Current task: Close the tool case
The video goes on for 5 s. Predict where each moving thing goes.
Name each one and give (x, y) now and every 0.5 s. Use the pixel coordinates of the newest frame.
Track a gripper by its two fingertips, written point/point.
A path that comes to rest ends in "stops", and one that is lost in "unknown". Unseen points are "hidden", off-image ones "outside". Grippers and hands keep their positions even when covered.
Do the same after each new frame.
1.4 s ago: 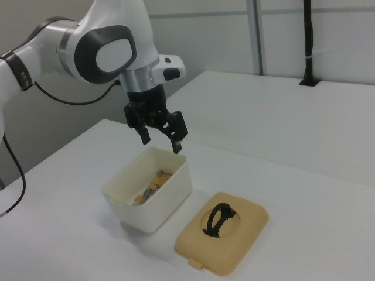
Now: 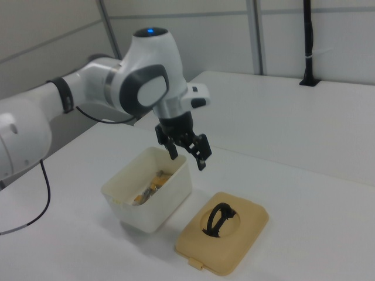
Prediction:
tan lid with black handle: (222, 232) (222, 232) (222, 232) (222, 232) (222, 232) (225, 221) (216, 203) (191, 182) (168, 176) (154, 177) (146, 177)
gripper: (202, 168)/(177, 158) (212, 190)/(187, 180) (223, 213)/(199, 202) (226, 220)/(203, 210) (221, 222)/(210, 217) (224, 212)/(221, 211) (213, 188)/(210, 186) (185, 166)/(182, 165) (157, 158)/(155, 157) (143, 157)/(140, 157) (139, 165)/(137, 164)

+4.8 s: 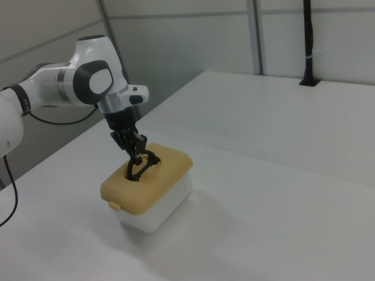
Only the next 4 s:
gripper: (140, 163)/(138, 163) (137, 164)/(135, 163) (135, 161)/(133, 160) (138, 160)/(136, 159) (143, 162)/(133, 158) (144, 158)/(126, 152) (150, 151)/(129, 146) (167, 162)/(143, 156) (169, 161)/(145, 155)

